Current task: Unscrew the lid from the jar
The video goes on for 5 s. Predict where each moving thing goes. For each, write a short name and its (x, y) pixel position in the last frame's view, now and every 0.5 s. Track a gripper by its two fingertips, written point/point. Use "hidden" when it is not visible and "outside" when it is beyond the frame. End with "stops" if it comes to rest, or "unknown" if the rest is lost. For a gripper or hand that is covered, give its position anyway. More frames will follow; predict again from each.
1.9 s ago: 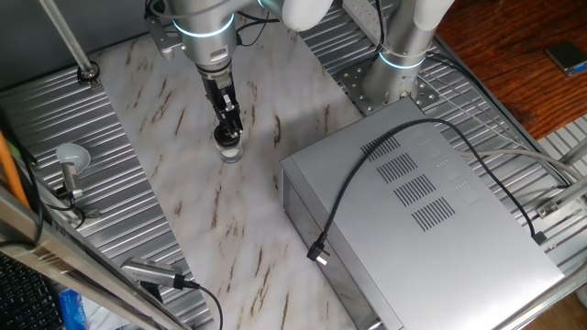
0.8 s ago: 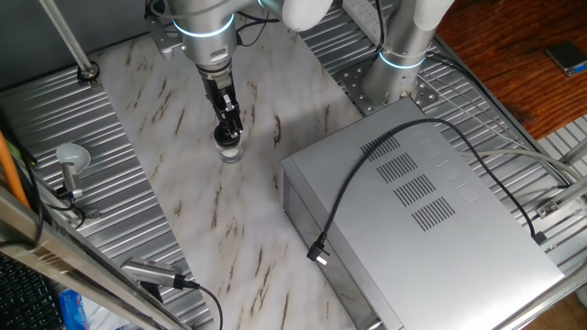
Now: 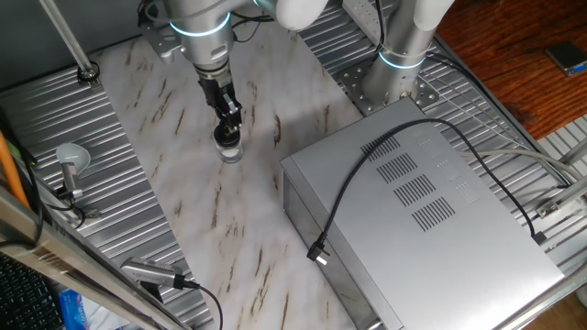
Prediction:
gripper: (233, 130)/(219, 111) (230, 124)/(222, 119) (226, 122)/(226, 122) (228, 123)/(224, 121) (232, 124)/(221, 119) (238, 128)/(215, 114) (241, 131)/(211, 112) (239, 133)/(215, 119) (242, 134)/(211, 115) (239, 133)/(215, 119) (241, 136)/(216, 122)

